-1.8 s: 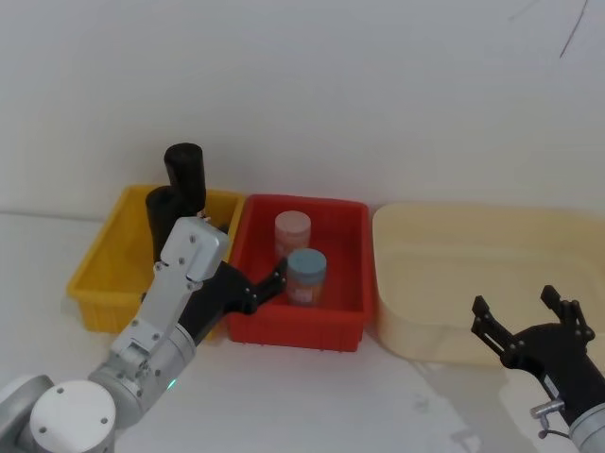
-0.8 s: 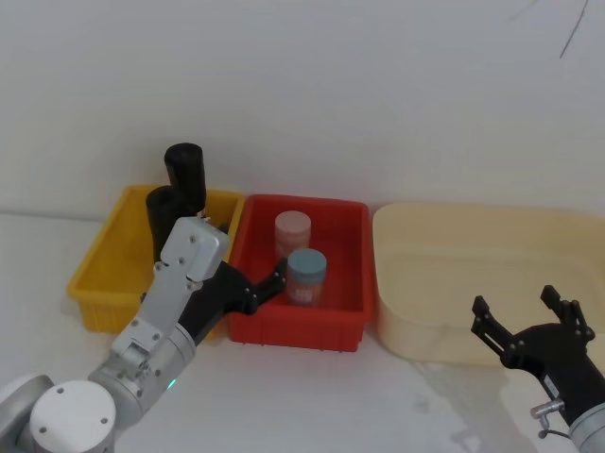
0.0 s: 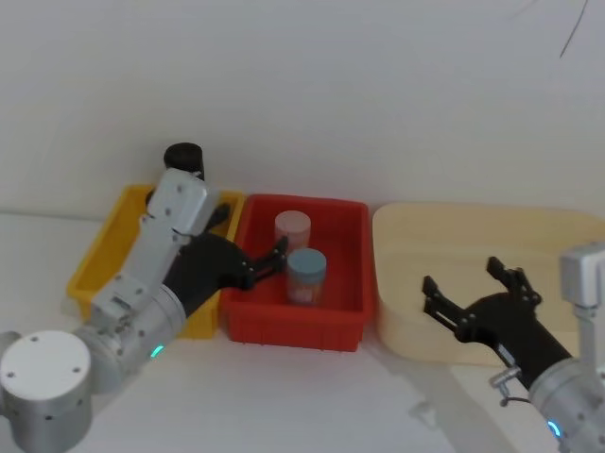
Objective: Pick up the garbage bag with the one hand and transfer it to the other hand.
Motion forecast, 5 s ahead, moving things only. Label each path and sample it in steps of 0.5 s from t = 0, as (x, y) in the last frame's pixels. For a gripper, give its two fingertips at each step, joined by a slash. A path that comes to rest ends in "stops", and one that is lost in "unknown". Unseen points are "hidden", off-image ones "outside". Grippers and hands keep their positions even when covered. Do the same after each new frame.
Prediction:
left gripper: (225, 209)/(284, 242) (146, 216)/(209, 243) (122, 215)/(184, 241) (111, 211)/(172, 239) (108, 206)/(167, 236) (130, 200)/(183, 233) (140, 202)/(191, 235) stops
right gripper: (428, 281)/(493, 262) (343, 277)/(403, 249) (301, 270)/(360, 240) (270, 261)/(327, 232) (245, 252)/(301, 224) (241, 252)/(296, 225) (240, 255)/(295, 229) (250, 250)/(305, 225) (267, 251)/(320, 226) (279, 260)/(331, 234) (285, 269)/(334, 243)

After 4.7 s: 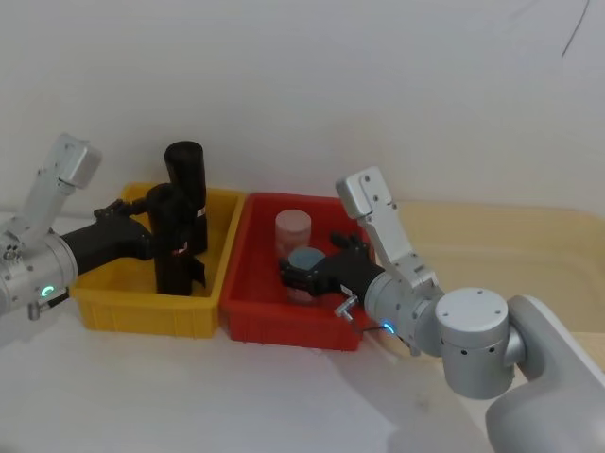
left gripper: (144, 204)/(194, 237) (144, 204)/(194, 237) (144, 204)/(194, 237) (148, 208)/(189, 232) (152, 212)/(181, 228) stops
right gripper: (284, 264)/(335, 238) (285, 272)/(334, 246) (289, 277)/(329, 254) (292, 277)/(325, 257) stops

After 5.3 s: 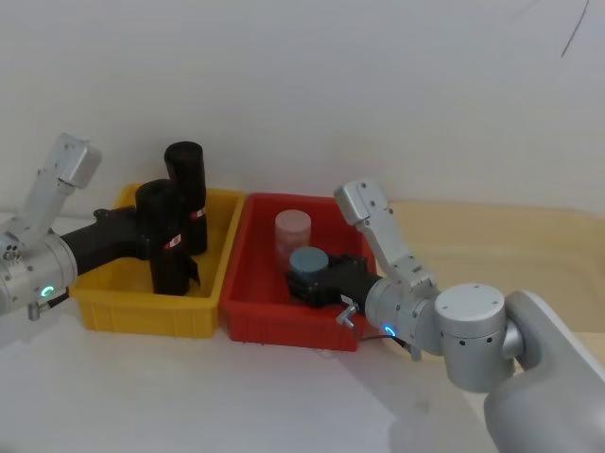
black garbage bag roll: (166, 238) (170, 226) (191, 173) (233, 144) (289, 132) (317, 125) (325, 123) (331, 121) stops
toothpick jar with blue lid: (308, 275) (307, 269) (327, 212) (389, 172) (468, 176) (483, 203) (453, 245) (436, 272) stops
left gripper: (153, 212)/(179, 226) (158, 197)/(183, 212) (177, 144)/(202, 162) (219, 113)/(245, 133) (276, 100)/(300, 120) (304, 93)/(326, 113) (313, 90)/(335, 111) (320, 87)/(340, 109) stops
right gripper: (292, 277)/(324, 258) (290, 267)/(325, 249) (312, 205)/(351, 193) (373, 165)/(414, 154) (452, 170)/(494, 160) (482, 176)/(529, 165) (479, 184)/(536, 170) (463, 183)/(526, 165) (396, 172)/(458, 146) (343, 168)/(403, 139) (309, 166)/(369, 137)

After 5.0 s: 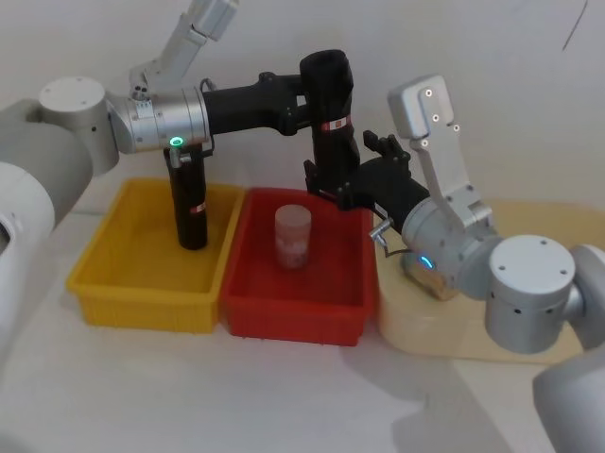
black garbage bag roll: (332, 118) (331, 121) (331, 122) (330, 122) (329, 122) (329, 122) (337, 119) (350, 114) (442, 113) (517, 138) (545, 244)
left gripper: (320, 83)/(341, 105) (320, 87)/(341, 109) (320, 88)/(341, 109) (320, 88)/(341, 109) (320, 88)/(341, 109) (320, 88)/(341, 109) (320, 85)/(343, 112) stops
right gripper: (309, 166)/(369, 137) (315, 161)/(373, 135) (309, 154)/(368, 130) (305, 150)/(358, 129) (305, 147)/(349, 130) (307, 145)/(345, 131) (315, 143)/(352, 129) (327, 138)/(365, 126) (416, 137)/(456, 126) (487, 156)/(534, 148) (508, 169)/(567, 153)

